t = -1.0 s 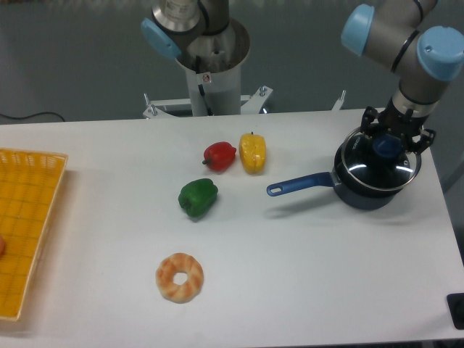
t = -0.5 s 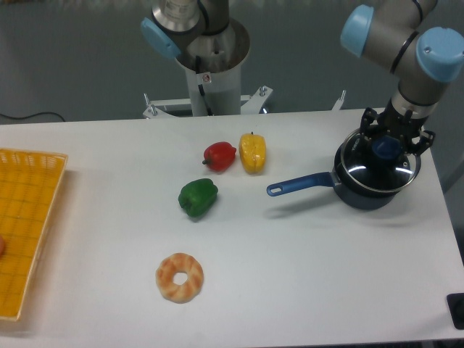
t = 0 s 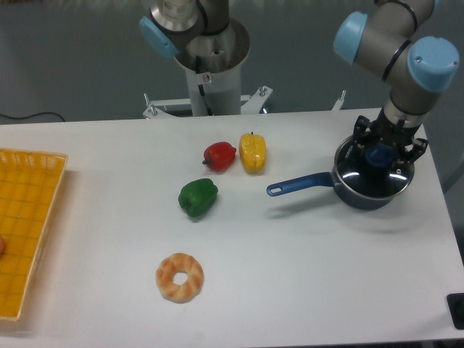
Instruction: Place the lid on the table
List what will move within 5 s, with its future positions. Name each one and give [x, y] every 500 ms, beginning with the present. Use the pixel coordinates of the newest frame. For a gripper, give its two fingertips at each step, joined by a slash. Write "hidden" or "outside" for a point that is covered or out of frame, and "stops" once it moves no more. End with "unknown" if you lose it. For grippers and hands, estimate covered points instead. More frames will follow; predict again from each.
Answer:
glass lid with blue knob: [374, 166] [361, 180] [344, 194] [328, 207] [319, 217] [315, 228] [312, 238] [307, 245] [299, 248] [291, 253] [281, 255]
gripper: [387, 163]/[366, 155] [373, 177]/[352, 169] [357, 190]/[335, 183] [339, 202]/[318, 196] [330, 212]/[308, 207] [328, 223]/[305, 217] [324, 231]/[301, 227] [319, 239]/[297, 235] [312, 242]/[290, 237] [304, 249]/[283, 244] [295, 252]/[274, 247]

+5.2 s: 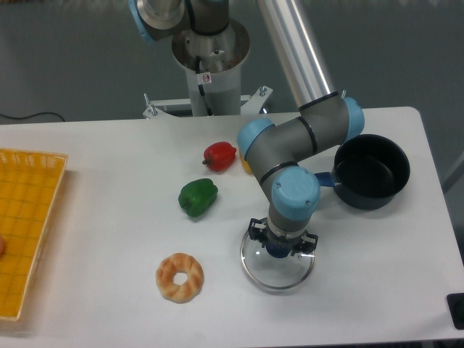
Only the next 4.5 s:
glass lid with blue knob: [278, 256] [268, 257] [265, 257] [263, 258] stops
gripper: [288, 251]/[268, 246] [280, 253]/[259, 247] [275, 253]/[255, 247] [274, 253]/[254, 248] [272, 254]/[252, 249] [272, 254]/[252, 249] [273, 255]/[246, 248] [275, 256]/[245, 248] [281, 255]/[243, 245] [300, 244]/[260, 233]

